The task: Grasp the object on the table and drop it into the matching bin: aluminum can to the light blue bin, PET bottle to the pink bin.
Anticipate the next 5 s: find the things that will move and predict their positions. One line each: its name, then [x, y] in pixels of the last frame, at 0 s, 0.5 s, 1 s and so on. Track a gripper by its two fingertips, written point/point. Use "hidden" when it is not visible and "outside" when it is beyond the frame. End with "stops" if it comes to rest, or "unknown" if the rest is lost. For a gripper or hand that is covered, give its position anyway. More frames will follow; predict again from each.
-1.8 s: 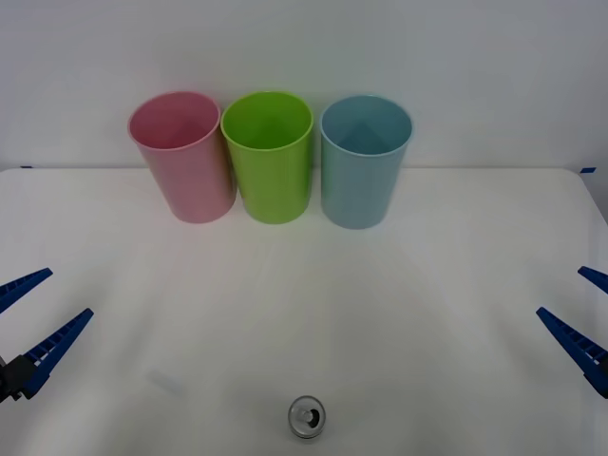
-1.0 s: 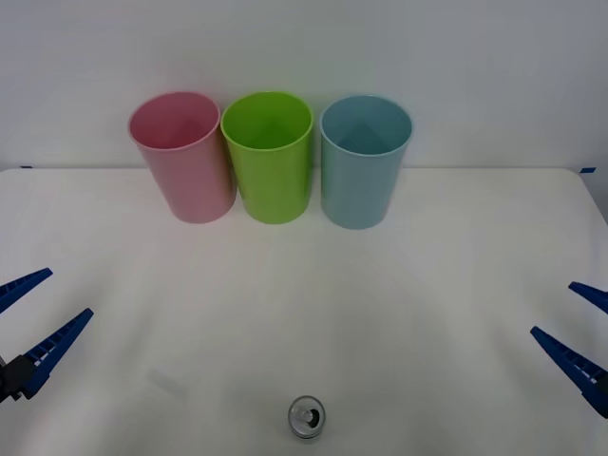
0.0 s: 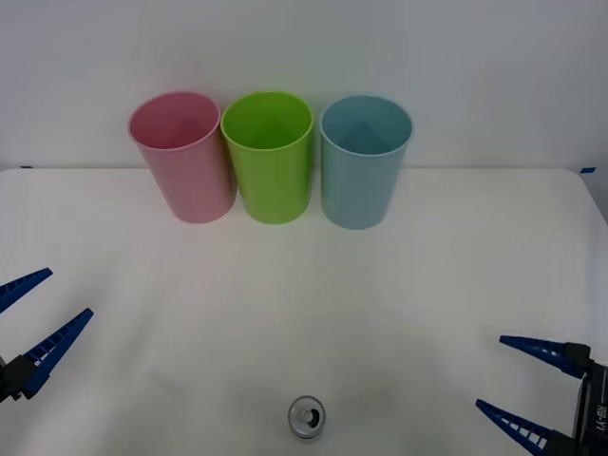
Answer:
aluminum can: [307, 418] [307, 418] [307, 418] [307, 418] [307, 418] [307, 418] [307, 418] [307, 418] [307, 418] [308, 417] [321, 394]
robot's right gripper: [482, 399]/[503, 341] [448, 420]/[463, 353] [401, 433]/[414, 362] [370, 452]/[379, 378] outside/[350, 388] outside/[325, 383] outside/[309, 382] [287, 454]/[300, 381] [283, 451]/[296, 377] [284, 431]/[291, 393] [287, 411]/[288, 406]

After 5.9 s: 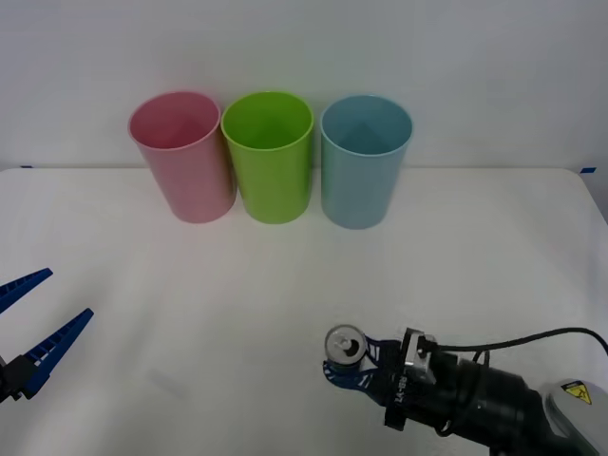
aluminum can: [344, 355] [382, 292] [420, 206] [421, 162] [423, 118] [395, 96] [373, 79] hidden hidden hidden hidden
robot's right gripper: [325, 348]/[327, 344] [359, 281]/[362, 278] [399, 188]/[403, 185] [418, 138]/[422, 136] [405, 103]/[409, 101] [377, 84]/[380, 83] [357, 70]/[360, 68] [353, 66]/[357, 65] [333, 78]/[374, 59] [333, 95]/[381, 70] [352, 131]/[399, 99]

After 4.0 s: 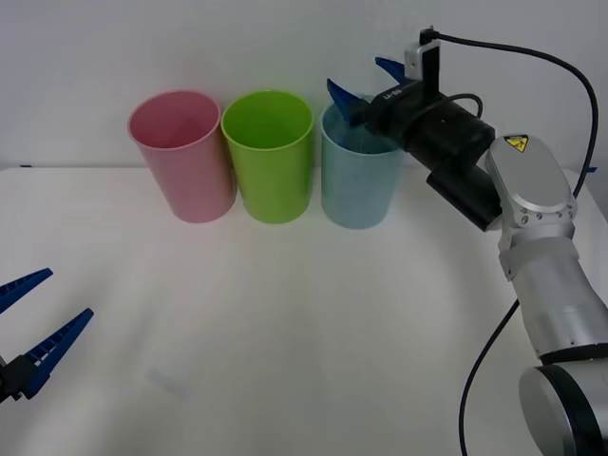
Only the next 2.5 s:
robot's right gripper: [333, 78]/[374, 59] [333, 95]/[381, 70] [352, 131]/[399, 99] [386, 190]/[432, 150] [420, 272]/[459, 222] [459, 334]/[494, 278]

